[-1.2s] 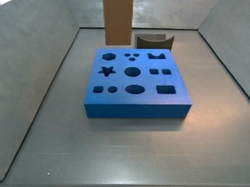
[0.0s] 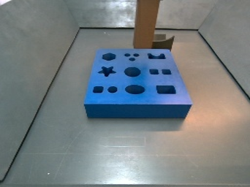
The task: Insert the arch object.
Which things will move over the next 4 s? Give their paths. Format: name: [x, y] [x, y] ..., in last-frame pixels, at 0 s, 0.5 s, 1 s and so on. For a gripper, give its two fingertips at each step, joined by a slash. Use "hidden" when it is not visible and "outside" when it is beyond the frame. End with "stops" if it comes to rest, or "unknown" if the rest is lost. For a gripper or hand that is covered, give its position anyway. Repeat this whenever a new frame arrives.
brown arch block: [146, 19] [153, 20] [160, 22] [163, 24] [163, 26] [163, 28] [161, 33] [158, 38] [158, 42]
robot gripper: outside outside [155, 5]/[180, 5] [155, 7]/[179, 7] [154, 11]/[179, 11] [154, 14]/[178, 15] [152, 20]/[175, 21] [150, 27]/[172, 28] [149, 31]/[171, 32]

